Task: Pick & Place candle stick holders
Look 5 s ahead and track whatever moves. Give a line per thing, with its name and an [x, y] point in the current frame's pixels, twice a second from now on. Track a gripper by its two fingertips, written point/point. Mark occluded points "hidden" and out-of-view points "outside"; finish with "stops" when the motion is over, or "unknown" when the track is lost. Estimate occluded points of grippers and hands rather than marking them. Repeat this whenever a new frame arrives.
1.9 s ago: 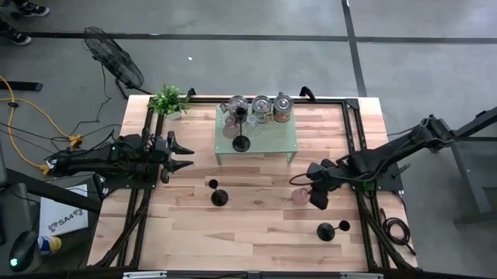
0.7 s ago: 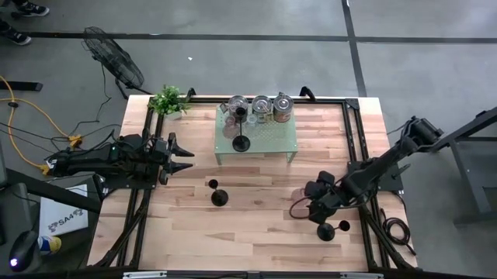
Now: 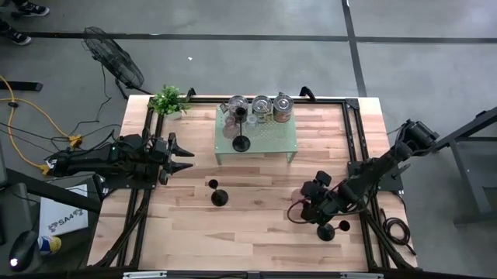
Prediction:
pink glass candle holder: [301, 196] [301, 196] [300, 196] [300, 196] [299, 195] [297, 188] [286, 153] [280, 134] [279, 132] [277, 130] [275, 128]
robot's right gripper: [298, 201]/[303, 191] [299, 199]/[302, 193] [299, 200]/[302, 193] [293, 201]/[298, 190] [294, 199]/[297, 193] [288, 194]/[291, 187] [277, 158]/[280, 151] [276, 132]/[281, 128] [270, 128]/[276, 125] [269, 125]/[274, 121] [269, 122]/[276, 117]

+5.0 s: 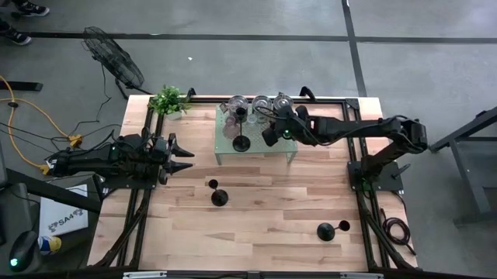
robot's left gripper: [194, 157]/[192, 165] [194, 157]/[192, 165] [194, 157]/[192, 166] [194, 157]/[192, 165] [194, 159]/[192, 166] [197, 172]/[194, 180] [205, 182]/[201, 190] [215, 187]/[212, 196] [220, 191]/[218, 199] [220, 192]/[219, 196] [222, 192]/[222, 193]
robot's right gripper: [269, 122]/[276, 117] [267, 119]/[274, 114] [264, 118]/[273, 112] [266, 112]/[275, 106] [277, 102]/[286, 95] [289, 105]/[298, 98] [290, 106]/[299, 99] [290, 106]/[299, 99] [290, 107]/[299, 100] [290, 108]/[298, 100] [282, 124]/[289, 115]

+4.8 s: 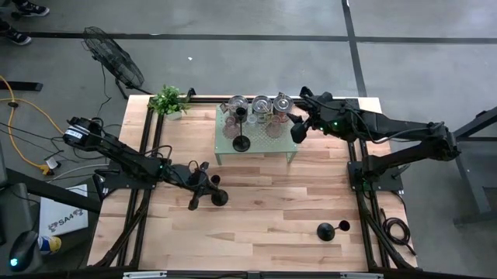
black candlestick holder: [219, 191] [225, 186] [231, 181] [236, 176] [237, 174] [238, 173] [239, 172] [247, 166] [257, 151] [260, 138] [261, 133]
robot's left gripper: [220, 193]/[220, 194] [229, 188]/[229, 188] [232, 184]/[232, 184] [238, 176]/[238, 176] [240, 173]/[240, 173] [240, 173]/[240, 173] [240, 172]/[240, 175] [230, 166]/[231, 173] [221, 159]/[222, 166] stops
robot's right gripper: [287, 112]/[295, 104] [274, 148]/[278, 138] [248, 174]/[250, 162] [234, 175]/[236, 163] [232, 170]/[234, 160] [233, 167]/[233, 166] [233, 166]/[233, 166] [241, 159]/[241, 159] [257, 143]/[257, 143] [259, 129]/[259, 129] [259, 122]/[259, 122]

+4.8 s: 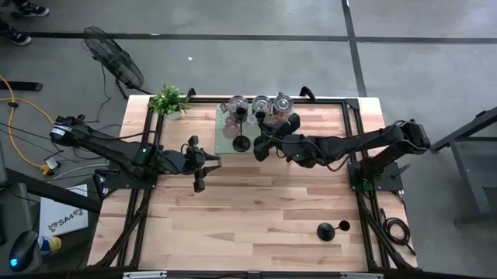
robot's left gripper: [221, 159]/[221, 166] [221, 159]/[221, 166] [221, 159]/[222, 166] [221, 159]/[221, 166] [221, 159]/[222, 166] [216, 154]/[217, 161] [207, 149]/[209, 155] [207, 150]/[208, 156] [205, 151]/[207, 158] [205, 154]/[206, 160] [202, 155]/[203, 162]
robot's right gripper: [259, 124]/[259, 123] [259, 120]/[259, 120] [259, 122]/[259, 122] [259, 124]/[260, 122] [257, 127]/[264, 120] [269, 134]/[278, 125] [304, 167]/[308, 159] [340, 189]/[349, 185] [347, 202]/[359, 200] [363, 224]/[370, 215] [357, 241]/[362, 230]

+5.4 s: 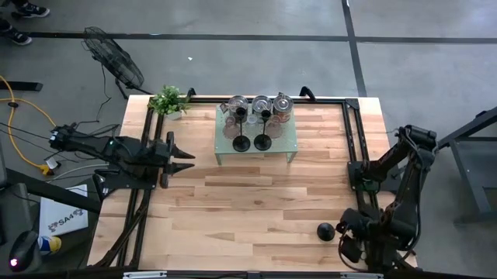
black candlestick holder: [332, 230] [332, 230] [332, 231] [332, 231] [327, 230] [321, 229] [311, 206] [301, 177] [294, 144] [292, 135] [289, 131]
robot's left gripper: [196, 158]/[195, 165] [195, 156]/[195, 162] [195, 155]/[195, 162] [195, 154]/[195, 160] [195, 154]/[195, 160] [195, 154]/[195, 160] [189, 149]/[189, 155] [188, 156]/[188, 161] [193, 168]/[193, 168] stops
robot's right gripper: [343, 240]/[349, 229] [336, 233]/[340, 225] [334, 232]/[337, 225] [331, 233]/[334, 226] [329, 229]/[331, 225] [326, 224]/[327, 223] [308, 195]/[308, 195] [304, 170]/[305, 170] [299, 143]/[300, 143] [292, 131]/[292, 131] [291, 129]/[291, 129]

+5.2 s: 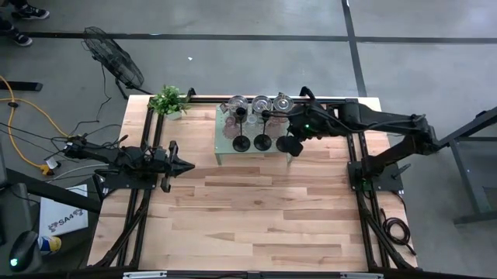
robot's right gripper: [288, 130]/[289, 130] [286, 126]/[287, 126] [286, 125]/[286, 125] [285, 125]/[285, 124] [285, 125]/[285, 124] [283, 127]/[285, 124] [281, 134]/[286, 128] [284, 134]/[288, 127] [298, 142]/[302, 135] [311, 145]/[312, 139] [312, 150]/[309, 144]

